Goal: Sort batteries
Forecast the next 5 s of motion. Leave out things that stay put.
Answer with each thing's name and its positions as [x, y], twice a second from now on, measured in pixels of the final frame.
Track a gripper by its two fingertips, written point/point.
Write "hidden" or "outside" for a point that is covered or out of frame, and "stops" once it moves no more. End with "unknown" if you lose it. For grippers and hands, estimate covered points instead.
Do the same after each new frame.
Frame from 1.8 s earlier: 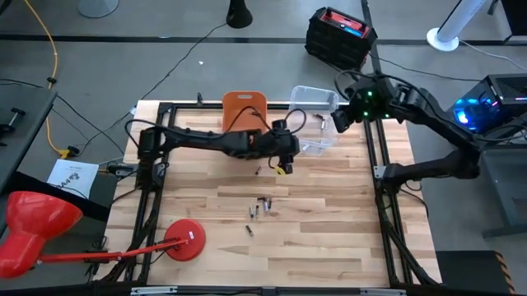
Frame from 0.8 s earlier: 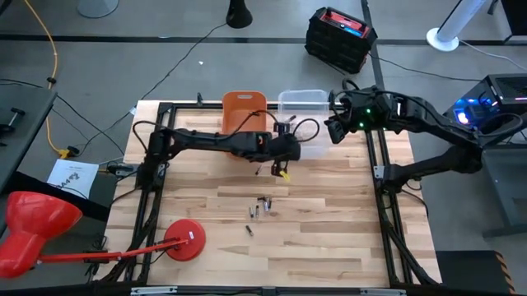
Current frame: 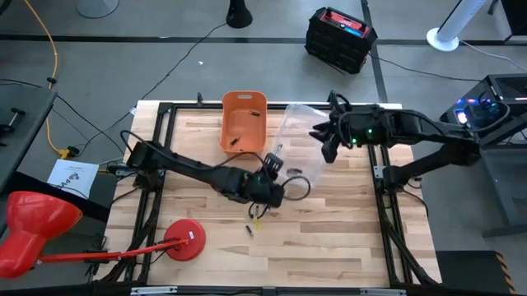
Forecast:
clear plastic container: [301, 145] [309, 146] [310, 147] [312, 148] [315, 150] [315, 161] [315, 165] [314, 155] [311, 154] stops
robot's left gripper: [277, 168]/[277, 169] [281, 170]/[280, 171] [282, 173]/[281, 174] [286, 173]/[285, 174] [285, 173]/[284, 174] [278, 187]/[277, 188] [279, 179]/[279, 180] [280, 171]/[279, 172] [279, 172]/[278, 174] [278, 173]/[277, 174] [278, 177]/[277, 179]
robot's right gripper: [309, 133]/[312, 128] [305, 161]/[307, 156] [304, 172]/[306, 167] [307, 171]/[308, 166] [305, 175]/[304, 170] [311, 166]/[310, 160] [306, 176]/[305, 171] [303, 178]/[302, 173] [302, 161]/[301, 156] [295, 153]/[294, 147] [298, 153]/[297, 144]

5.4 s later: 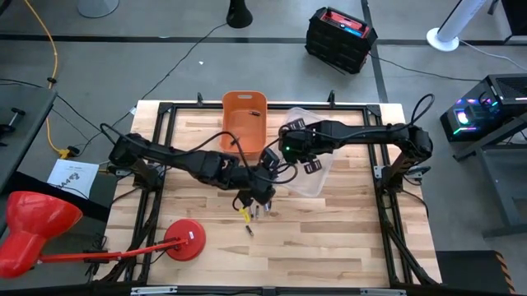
clear plastic container: [306, 152] [305, 152] [303, 151] [294, 162] [296, 153] [299, 154] [299, 158] [300, 147] [294, 161] [291, 169] [293, 162]
robot's left gripper: [277, 179]/[276, 180] [269, 176]/[268, 177] [270, 179]/[269, 180] [267, 189]/[266, 190] [263, 173]/[262, 175] [263, 180]/[262, 181] [264, 183]/[263, 184] [264, 174]/[263, 176] [265, 177]/[264, 179] [259, 195]/[258, 197] [265, 183]/[264, 184]
robot's right gripper: [299, 151]/[295, 142] [290, 152]/[288, 143] [289, 151]/[287, 143] [280, 178]/[278, 170] [267, 166]/[267, 158] [280, 163]/[278, 155] [284, 166]/[283, 163] [283, 154]/[283, 154] [289, 163]/[289, 161] [281, 185]/[280, 176] [284, 175]/[284, 167]

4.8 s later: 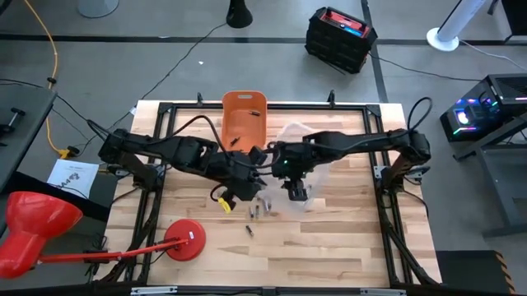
clear plastic container: [291, 168] [296, 153] [295, 150] [295, 150] [294, 147] [294, 145] [293, 145] [292, 143] [292, 156] [292, 158] [292, 148]
robot's left gripper: [266, 185]/[265, 186] [265, 177]/[265, 178] [264, 176]/[263, 177] [264, 175]/[263, 176] [263, 175]/[263, 176] [263, 168]/[263, 169] [263, 170]/[263, 172] [264, 168]/[263, 170] [261, 191]/[260, 193] [266, 181]/[265, 183] [265, 172]/[264, 174]
robot's right gripper: [282, 188]/[281, 179] [277, 163]/[277, 153] [287, 155]/[287, 146] [287, 149]/[288, 140] [287, 147]/[288, 138] [286, 136]/[288, 128] [282, 158]/[283, 149] [283, 158]/[285, 149] [282, 180]/[284, 172] [278, 167]/[279, 159] [286, 152]/[287, 142]

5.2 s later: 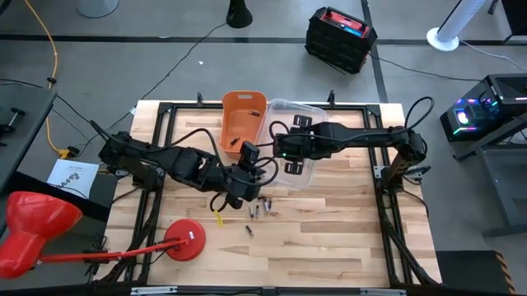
clear plastic container: [291, 144] [291, 147] [287, 163] [288, 163] [288, 151] [284, 145] [295, 139] [311, 131] [317, 124] [313, 133] [312, 144]
robot's left gripper: [265, 172]/[264, 174] [265, 173]/[264, 175] [265, 183]/[264, 185] [265, 182]/[264, 183] [263, 177]/[263, 178] [262, 174]/[261, 176] [272, 171]/[272, 172] [289, 163]/[289, 165] [291, 156]/[291, 157] [294, 161]/[293, 163] [293, 186]/[292, 188]
robot's right gripper: [289, 147]/[291, 138] [283, 165]/[284, 157] [281, 185]/[281, 177] [283, 188]/[283, 179] [283, 170]/[283, 165] [282, 158]/[282, 157] [286, 141]/[286, 139] [296, 127]/[297, 126] [297, 125]/[298, 124] [283, 123]/[284, 122] [283, 134]/[283, 133]

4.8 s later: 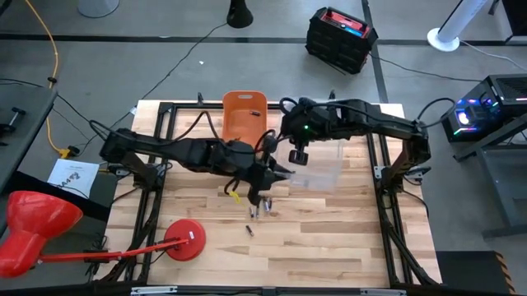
clear plastic container: [315, 148] [308, 139] [302, 129] [305, 132] [309, 140] [304, 138] [295, 139] [304, 156] [321, 163] [331, 168] [321, 171]
robot's left gripper: [291, 180]/[290, 182] [286, 191]/[285, 193] [275, 182]/[275, 184] [277, 175]/[276, 177] [284, 185]/[283, 186] [287, 186]/[286, 188] [273, 172]/[272, 173] [285, 193]/[285, 195] [302, 199]/[302, 200] [302, 196]/[301, 198] [295, 189]/[295, 190]
robot's right gripper: [285, 131]/[285, 130] [286, 133]/[286, 132] [274, 142]/[274, 140] [266, 160]/[266, 159] [270, 156]/[270, 155] [274, 151]/[274, 151] [262, 141]/[262, 140] [277, 116]/[278, 115] [276, 101]/[276, 99] [258, 126]/[259, 125] [263, 123]/[264, 122]

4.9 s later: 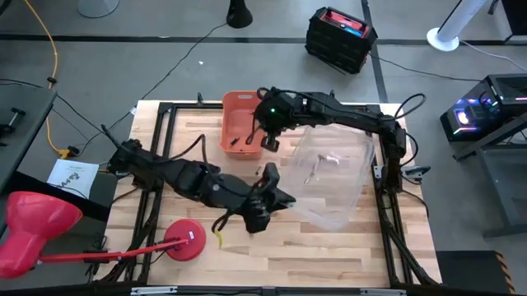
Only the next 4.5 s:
clear plastic container: [329, 175] [285, 154] [290, 132] [302, 118] [297, 132] [298, 135] stops
robot's left gripper: [297, 193]/[296, 195] [272, 191]/[272, 193] [266, 158]/[266, 160] [286, 137]/[286, 139] [286, 150]/[285, 152] [288, 150]/[287, 157] [289, 144]/[289, 156] [263, 138]/[266, 151] [213, 137]/[218, 148] [212, 151]/[218, 161]
robot's right gripper: [260, 131]/[260, 129] [282, 76]/[283, 75] [306, 70]/[307, 69] [317, 95]/[318, 93] [307, 104]/[308, 103] [307, 101]/[307, 100] [304, 101]/[305, 100] [304, 101]/[305, 100] [249, 122]/[249, 121] [239, 138]/[243, 133]

